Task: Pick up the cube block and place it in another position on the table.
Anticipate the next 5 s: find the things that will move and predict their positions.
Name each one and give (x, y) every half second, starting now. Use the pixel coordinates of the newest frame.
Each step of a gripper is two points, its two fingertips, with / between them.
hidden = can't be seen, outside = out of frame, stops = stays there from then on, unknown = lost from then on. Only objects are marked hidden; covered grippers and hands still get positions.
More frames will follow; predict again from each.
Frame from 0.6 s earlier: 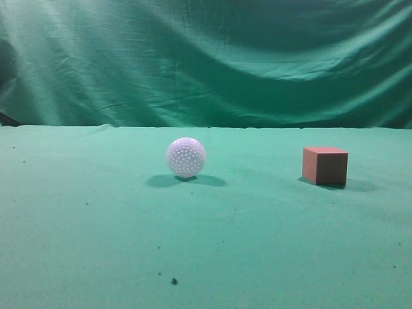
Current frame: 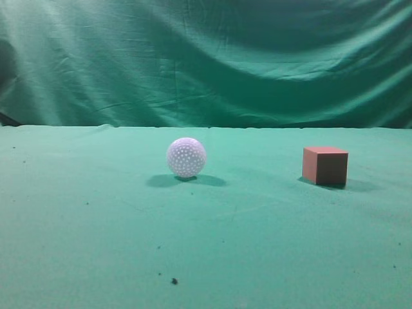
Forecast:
red cube block: (325, 165) (325, 165) (325, 165) (325, 165) (325, 165) (325, 165) (327, 159) (329, 151) (330, 143) stops
black robot gripper: outside outside outside outside outside (303, 150)/(355, 151) (304, 145)/(355, 146) (305, 140)/(355, 141) (307, 134)/(356, 135) (332, 114)/(348, 115) outside

